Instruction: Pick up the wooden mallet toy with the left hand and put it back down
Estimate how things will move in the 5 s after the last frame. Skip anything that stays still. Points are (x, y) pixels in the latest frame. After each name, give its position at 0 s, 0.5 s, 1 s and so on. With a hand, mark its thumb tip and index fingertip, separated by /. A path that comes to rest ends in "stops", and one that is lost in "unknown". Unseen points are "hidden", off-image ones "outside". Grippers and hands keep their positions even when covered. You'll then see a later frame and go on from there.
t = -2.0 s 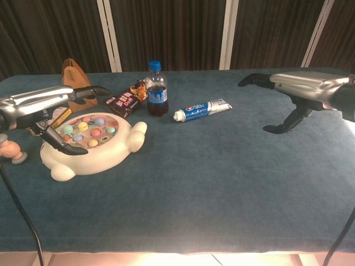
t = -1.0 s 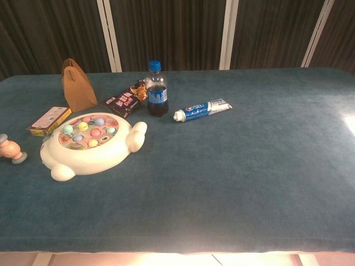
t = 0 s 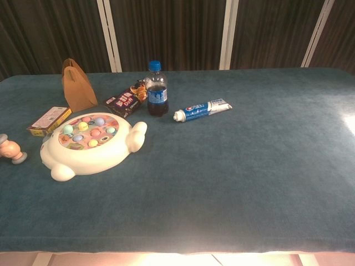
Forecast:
peach toy mallet with grey ends: (4, 150) (4, 150) (4, 150) (5, 150) (6, 150) (5, 147) (5, 132) (10, 106) (37, 95) (63, 104) (65, 111)
left robot hand: outside outside outside outside outside outside (3, 138)/(0, 128) (8, 114)/(4, 103) (35, 102)/(30, 92) (60, 110)/(58, 100) (62, 117)/(60, 107)

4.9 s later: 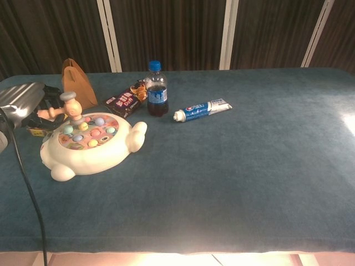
peach toy mallet with grey ends: (65, 110) (65, 116) (67, 105) (89, 95) (92, 102) (91, 108) (92, 105) (24, 101) (4, 141) (7, 153) (6, 157)
left robot hand: (62, 116)/(60, 106) (62, 122)/(59, 112) (64, 111)/(62, 102) (86, 101)/(84, 92) (90, 109)/(88, 99) (88, 114)/(87, 105) (89, 111)/(88, 101) (22, 108)/(17, 98) outside outside outside

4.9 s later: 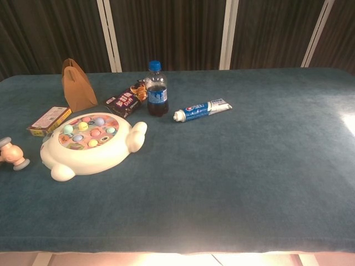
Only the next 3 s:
left robot hand: outside (1, 168)/(1, 146) (1, 168)/(4, 145) (3, 167)/(6, 144) (7, 168)/(11, 146) outside outside

